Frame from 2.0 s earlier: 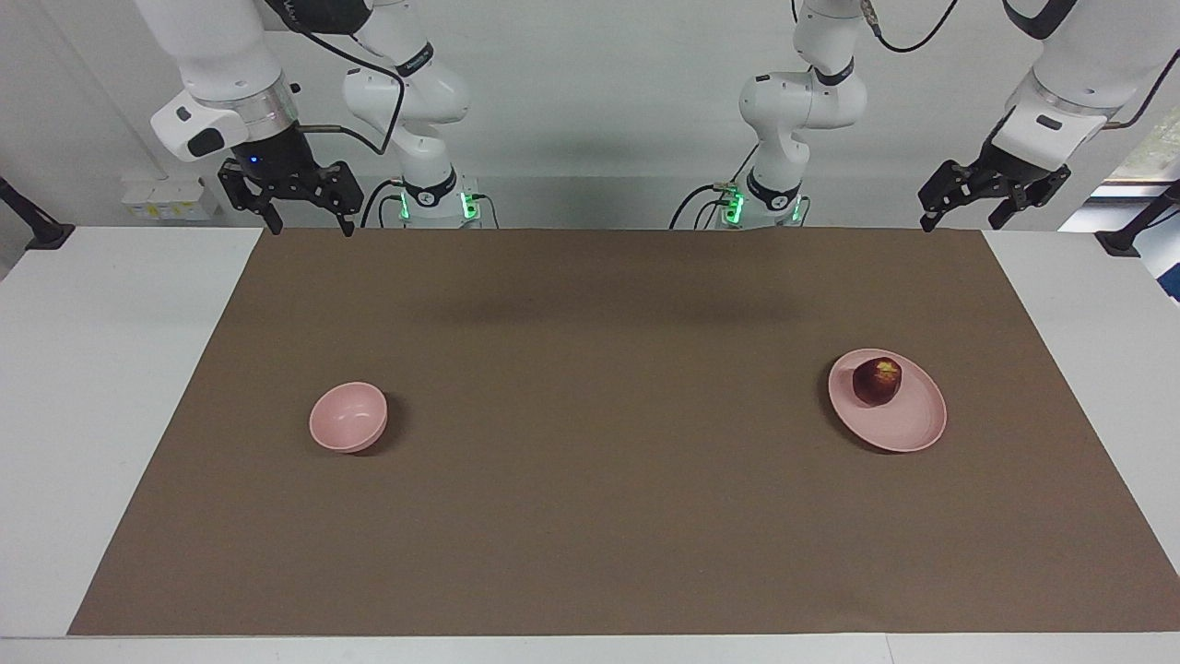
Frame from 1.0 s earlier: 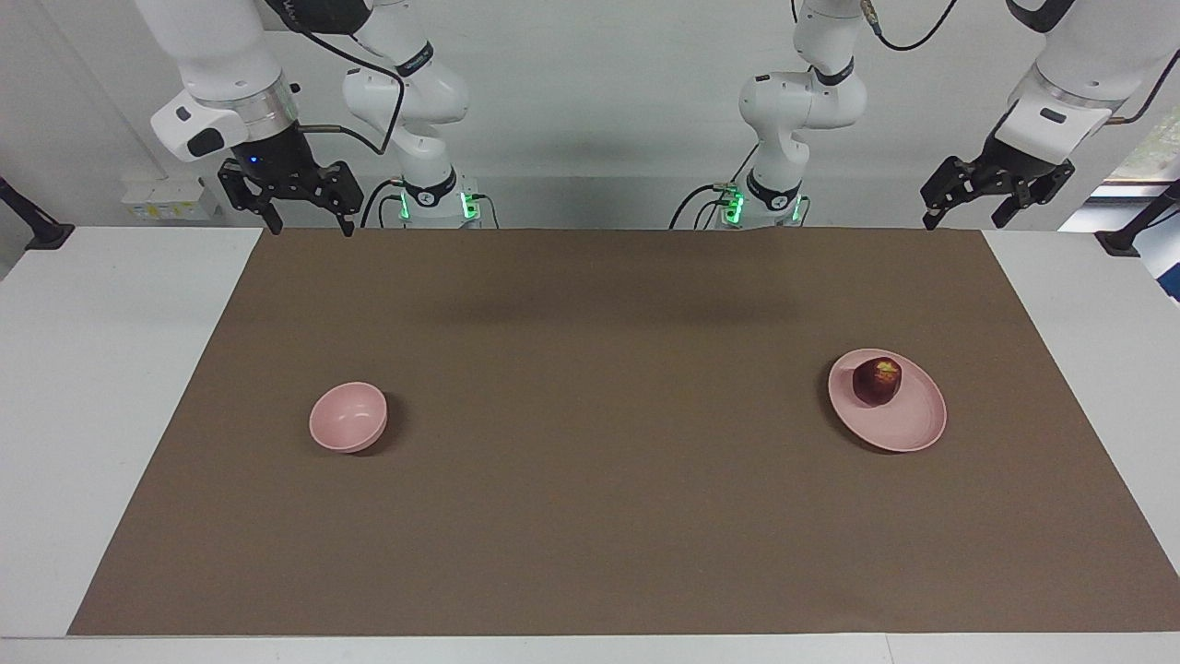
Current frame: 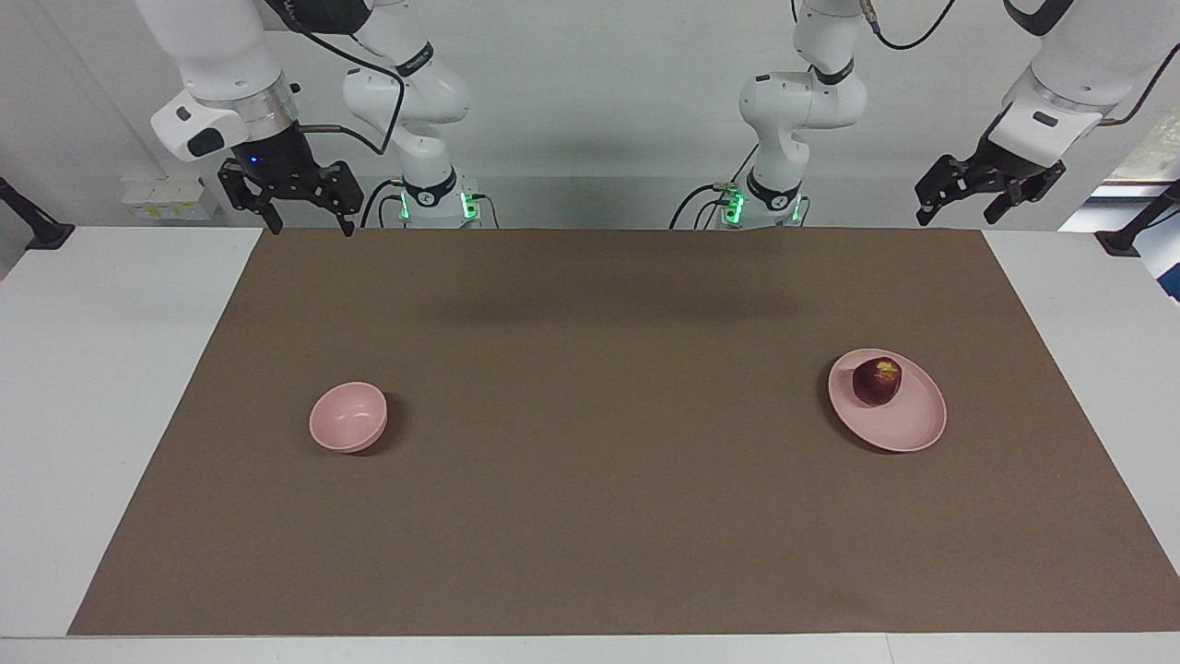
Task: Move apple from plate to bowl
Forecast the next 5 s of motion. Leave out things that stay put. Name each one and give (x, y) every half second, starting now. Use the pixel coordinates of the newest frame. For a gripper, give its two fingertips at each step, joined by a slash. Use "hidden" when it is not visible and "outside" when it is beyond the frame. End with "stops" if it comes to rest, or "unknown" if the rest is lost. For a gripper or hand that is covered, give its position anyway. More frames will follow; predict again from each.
robot's left gripper: (926, 219)/(988, 217) (918, 250)/(979, 247) (909, 289)/(969, 286) (896, 330)/(951, 326) (876, 359)/(928, 355) (863, 374)/(912, 370) (855, 383)/(903, 379) (855, 384)/(902, 380) (858, 385)/(898, 382) (861, 384)/(901, 381) (872, 379)/(914, 376)

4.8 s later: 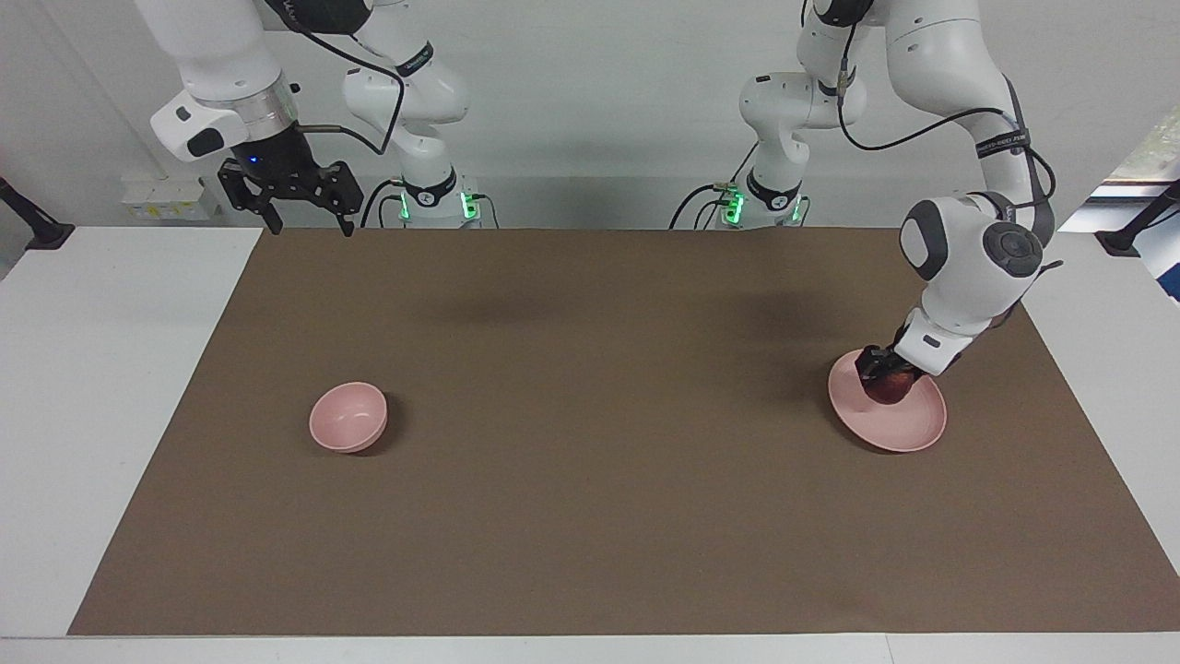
red apple: (887, 378) (902, 360) (877, 330) (828, 324) (794, 323) (776, 323) (759, 307) (725, 286) (703, 267) (692, 245) (690, 234)
robot's left gripper: (868, 383)/(909, 379) (881, 361)/(925, 358) (855, 331)/(893, 326) (811, 332)/(838, 317) (786, 335)/(800, 313) (777, 341)/(782, 312) (760, 326)/(762, 296) (717, 305)/(718, 273) (693, 284)/(698, 253) (685, 257)/(693, 230) (682, 246)/(692, 221)
robot's right gripper: (280, 229)/(347, 231) (280, 229)/(347, 231) (310, 227)/(372, 223) (399, 251)/(447, 230) (484, 287)/(519, 252) (569, 279)/(598, 235) (611, 296)/(627, 247) (656, 281)/(668, 230) (671, 275)/(683, 225) (684, 266)/(696, 217) (684, 270)/(698, 219)

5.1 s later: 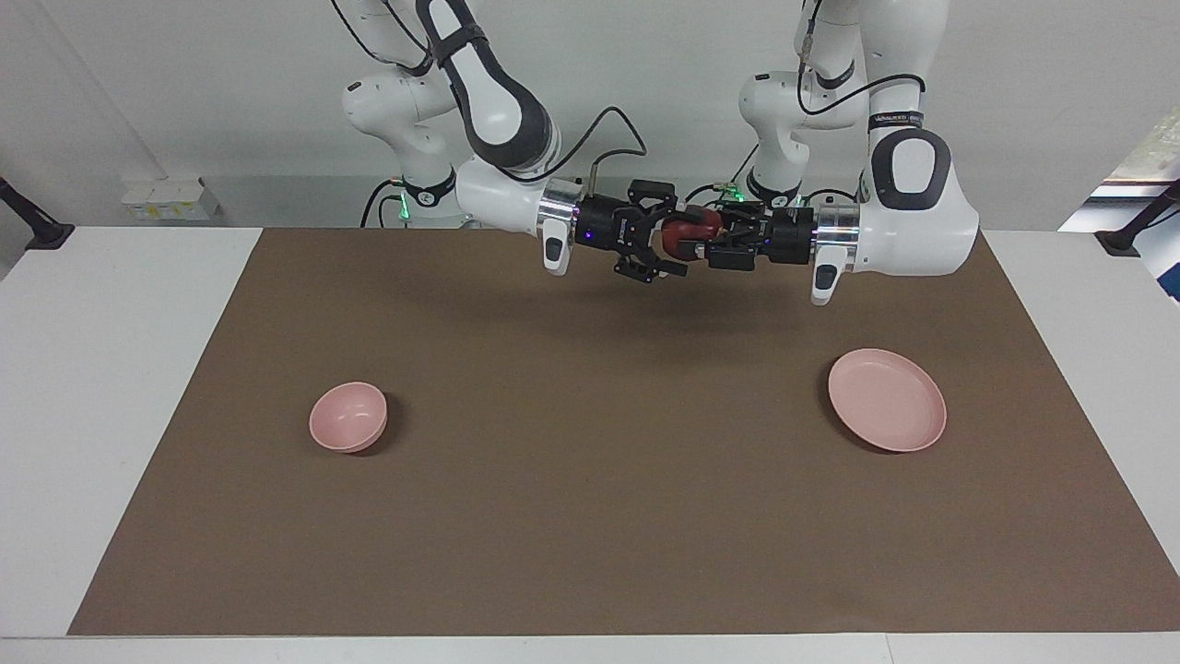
red apple: (690, 234) (688, 236) (684, 242) (649, 271) (567, 325) (466, 346) (381, 347) (346, 375) (337, 407) (346, 422) (356, 422)
robot's left gripper: (682, 247)/(691, 221) (681, 247)/(691, 222) (681, 247)/(693, 218) (690, 263)/(704, 234) (717, 305)/(736, 276) (749, 337)/(775, 309) (803, 353)/(846, 337) (856, 339)/(913, 338) (892, 285)/(959, 287) (891, 270)/(957, 271) (887, 269)/(952, 271)
robot's right gripper: (687, 268)/(702, 218) (694, 263)/(707, 219) (690, 267)/(704, 224) (653, 297)/(673, 255) (559, 357)/(587, 322) (452, 373)/(483, 339) (360, 364)/(404, 344) (319, 393)/(369, 386) (311, 417)/(359, 410) (307, 419)/(365, 411) (300, 397)/(360, 391)

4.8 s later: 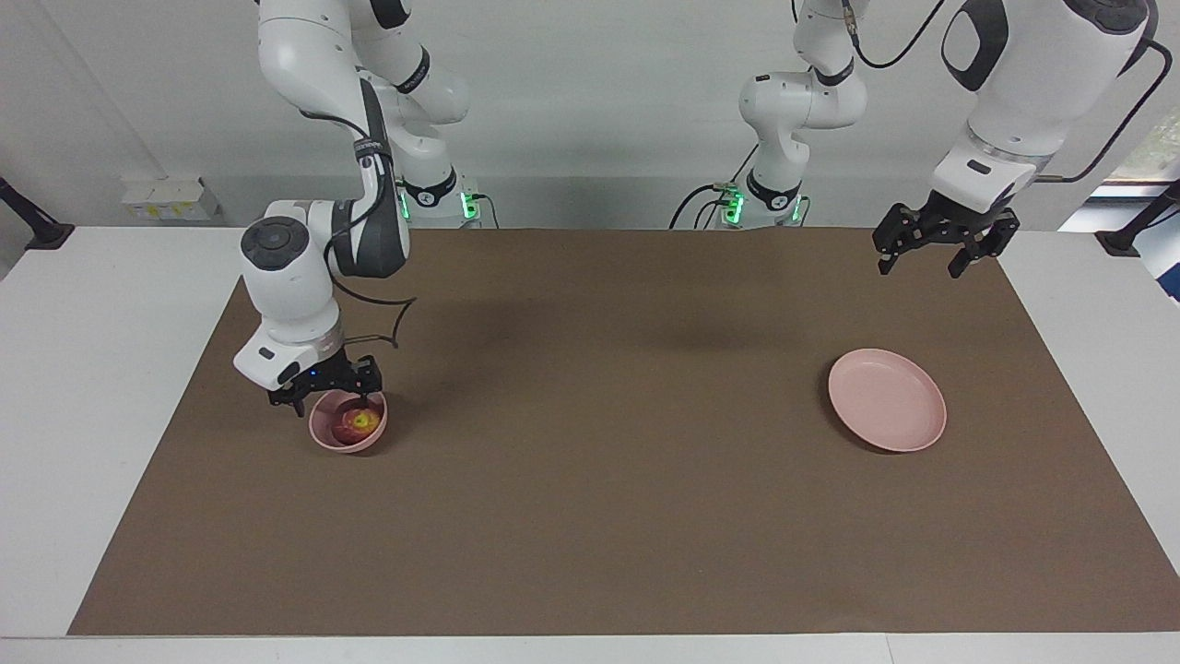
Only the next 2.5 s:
robot's right gripper: (303, 412)/(363, 404) (302, 351)/(361, 353) (309, 262)/(374, 267) (278, 244)/(343, 249) (264, 242)/(328, 248) (263, 243)/(326, 249)

